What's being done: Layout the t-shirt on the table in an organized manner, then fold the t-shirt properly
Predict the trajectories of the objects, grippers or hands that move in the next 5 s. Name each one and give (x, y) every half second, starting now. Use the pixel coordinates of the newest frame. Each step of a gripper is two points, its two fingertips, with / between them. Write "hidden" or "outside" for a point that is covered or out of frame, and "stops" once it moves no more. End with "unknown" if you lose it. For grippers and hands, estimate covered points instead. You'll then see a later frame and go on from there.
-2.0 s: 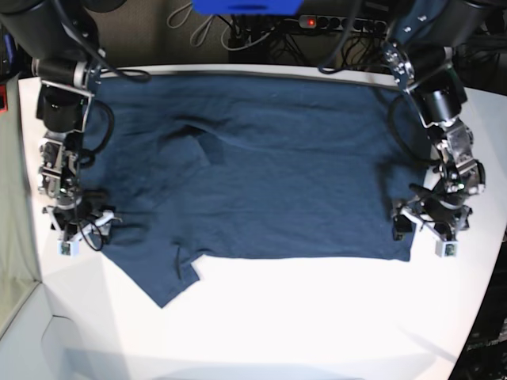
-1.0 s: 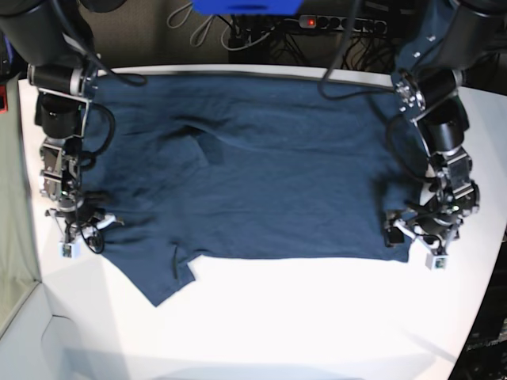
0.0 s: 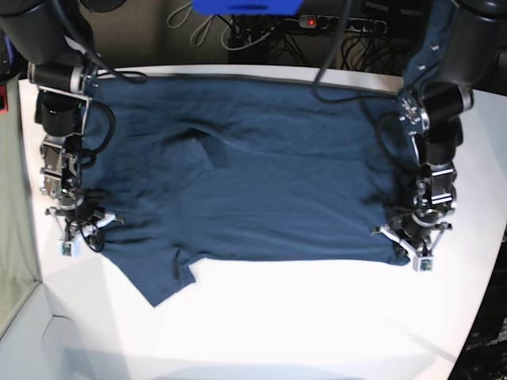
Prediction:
dark blue t-shirt: (247, 176) (246, 173) (244, 167) (244, 156) (246, 146) (245, 131) (244, 123) (243, 121) (242, 119) (242, 114) (242, 109)
robot's left gripper: (395, 244)/(393, 245) (399, 238)/(397, 238) (404, 239)/(402, 239) (419, 230)/(417, 230) (433, 214)/(431, 214) (435, 188)/(433, 187) (432, 148)/(430, 148) (431, 130)/(430, 130) (432, 135)/(430, 135) (432, 139)/(431, 139) (433, 139)/(431, 139)
robot's right gripper: (99, 240)/(97, 240) (96, 242)/(94, 242) (90, 241)/(88, 241) (92, 208)/(89, 209) (88, 173)/(86, 174) (89, 148)/(87, 149) (92, 143)/(90, 143) (93, 143)/(91, 143) (90, 139)/(88, 140) (69, 135)/(67, 136) (86, 114)/(84, 115)

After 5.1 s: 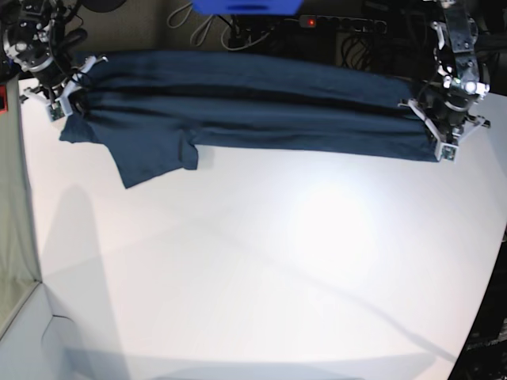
dark blue t-shirt: (242, 108) (244, 107) (246, 109) (248, 117) (244, 136) (244, 136) (244, 135) (244, 133) stops
robot's left gripper: (433, 139)/(431, 139) (433, 139)/(431, 138) (433, 138)/(431, 137) (438, 140)/(428, 137) (430, 156)/(421, 154) (444, 151)/(425, 149) (447, 151)/(420, 150) (446, 146)/(418, 145) stops
robot's right gripper: (85, 112)/(83, 113) (93, 105)/(90, 106) (101, 102)/(73, 117) (109, 136)/(81, 147) (85, 166)/(58, 177) (62, 181)/(32, 192) (145, 217)/(117, 231) (159, 214)/(132, 226) (145, 215)/(142, 217) (127, 212)/(125, 214) (99, 164)/(97, 165)

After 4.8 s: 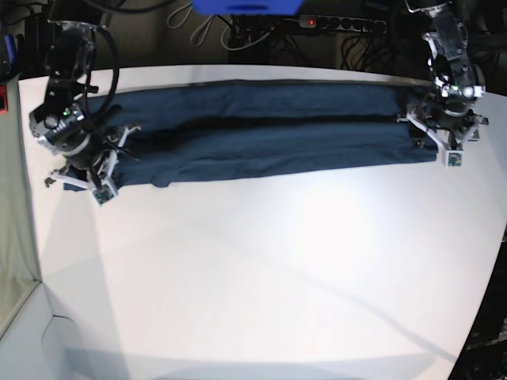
dark blue t-shirt: (246, 131) (246, 130) (244, 130) (243, 131) (244, 130) (253, 136) (260, 144) (250, 144) (241, 144) (235, 144) (235, 143)
robot's left gripper: (446, 146)/(417, 144) (445, 146)/(417, 145) (440, 142)/(412, 142) (428, 141)/(401, 144) (417, 143)/(406, 144) (437, 154)/(434, 154) (431, 185)/(427, 186) (350, 194)/(345, 193) (271, 187)/(267, 186) (259, 178)/(255, 177) (263, 189)/(227, 176)
robot's right gripper: (111, 182)/(109, 183) (100, 154)/(98, 155) (114, 149)/(112, 150) (114, 150)/(112, 151) (114, 151)/(112, 152) (118, 151)/(116, 152) (140, 148)/(138, 149) (158, 148)/(156, 149) stops

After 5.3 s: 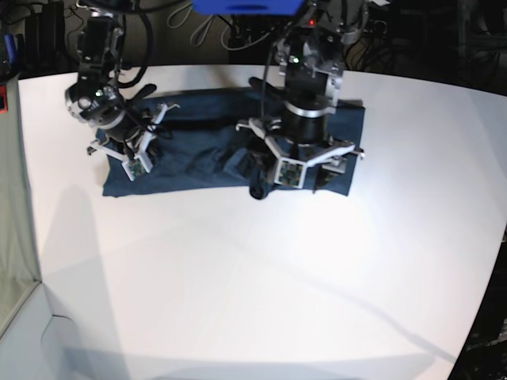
dark blue t-shirt: (235, 142) (235, 142) (235, 142) (234, 141) (231, 139) (232, 139) (233, 144) (235, 149) (234, 148) (234, 149) (245, 151)
robot's left gripper: (304, 191)/(267, 180) (286, 175)/(252, 165) (241, 167)/(209, 148) (345, 182)/(312, 172) (345, 167)/(314, 159) (344, 166)/(314, 157) (342, 162)/(312, 153) (343, 162)/(312, 154) (368, 195)/(334, 191) (377, 165)/(346, 164) (376, 165)/(346, 164)
robot's right gripper: (158, 149)/(156, 150) (158, 149)/(156, 150) (158, 149)/(156, 150) (164, 145)/(144, 155) (152, 149)/(123, 164) (138, 144)/(109, 154) (144, 153)/(117, 160) (143, 156)/(130, 160) (135, 163)/(131, 164) (123, 178)/(120, 179) (168, 178)/(164, 180)

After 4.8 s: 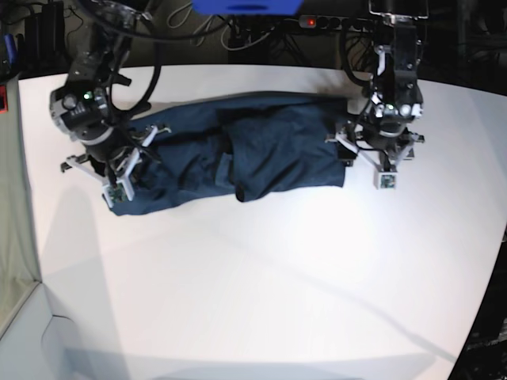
dark blue t-shirt: (234, 151) (261, 152) (283, 153) (283, 153) (290, 154) (297, 150) (295, 150) (294, 149) (296, 148) stops
robot's left gripper: (376, 165)/(346, 164) (377, 164)/(347, 163) (377, 163)/(347, 162) (406, 169)/(374, 170) (388, 150)/(357, 150) (387, 148)/(357, 148) (389, 146)/(359, 146) (410, 137)/(380, 138) (410, 136)/(380, 138) (449, 145)/(420, 151) (458, 164)/(433, 177)
robot's right gripper: (136, 178)/(132, 180) (232, 181)/(229, 184) (311, 161)/(309, 165) (310, 166)/(308, 170) (326, 169)/(324, 173) (342, 152)/(341, 156) (353, 159)/(335, 199) (294, 179)/(273, 206) (262, 181)/(256, 186) (332, 109)/(330, 115) (284, 149)/(281, 154)

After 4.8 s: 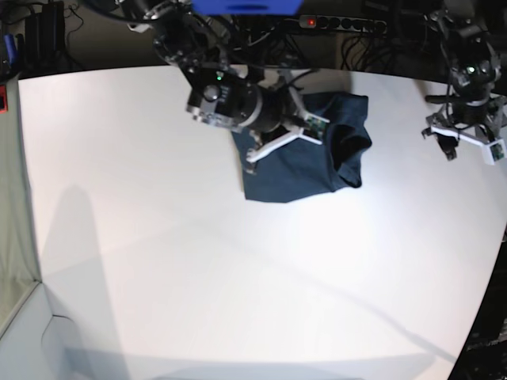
dark blue t-shirt: (299, 147) (299, 147) (301, 145) (303, 143) (304, 143) (304, 144) (304, 146) (285, 160) (269, 165) (250, 167) (220, 157)
robot's left gripper: (475, 148)/(447, 159) (399, 188)/(376, 198) (346, 160)/(314, 157) (401, 193)/(371, 199) (390, 135)/(362, 140) (402, 138)/(361, 146) (366, 145)/(325, 150) (322, 168)/(287, 166) (304, 174)/(296, 173) (275, 195)/(269, 190) (221, 194)/(219, 186)
robot's right gripper: (304, 128)/(302, 134) (247, 166)/(243, 170) (221, 168)/(217, 172) (221, 164)/(217, 168) (225, 164)/(200, 186) (243, 161)/(217, 186) (240, 158)/(214, 183) (228, 152)/(202, 177) (140, 181)/(109, 199) (87, 170)/(56, 180) (88, 168)/(56, 178)

